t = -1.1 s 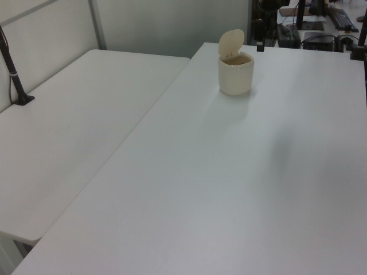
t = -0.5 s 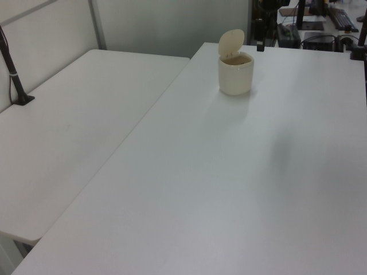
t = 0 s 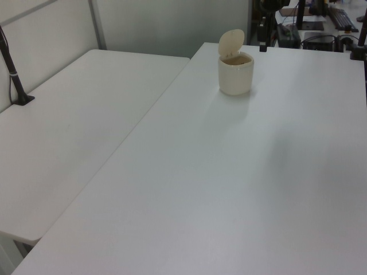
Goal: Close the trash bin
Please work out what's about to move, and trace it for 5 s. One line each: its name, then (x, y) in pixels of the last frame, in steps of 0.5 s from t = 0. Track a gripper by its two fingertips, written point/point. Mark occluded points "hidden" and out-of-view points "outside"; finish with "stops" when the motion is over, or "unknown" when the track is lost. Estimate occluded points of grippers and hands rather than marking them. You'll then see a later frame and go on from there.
cream trash bin lid: (231, 44) (231, 44) (231, 44) (231, 44) (231, 44) (231, 44) (232, 46) (235, 53) (236, 57) stops
gripper: (267, 46)/(264, 52) (264, 49)/(264, 49) (252, 41)/(252, 41) (242, 23)/(242, 23) (236, 21)/(236, 21) (235, 28)/(235, 28) (235, 35)/(235, 35) (239, 49)/(239, 49) (241, 58)/(240, 58) (241, 60)/(240, 61) (237, 51)/(236, 51)

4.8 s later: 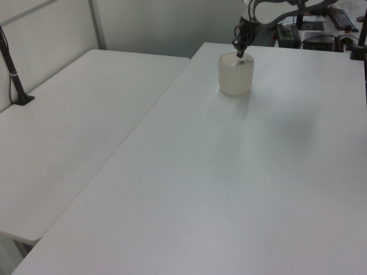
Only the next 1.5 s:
gripper: (240, 57)/(239, 57) (238, 46)/(238, 46) (257, 49)/(257, 49) (267, 49)/(265, 54)

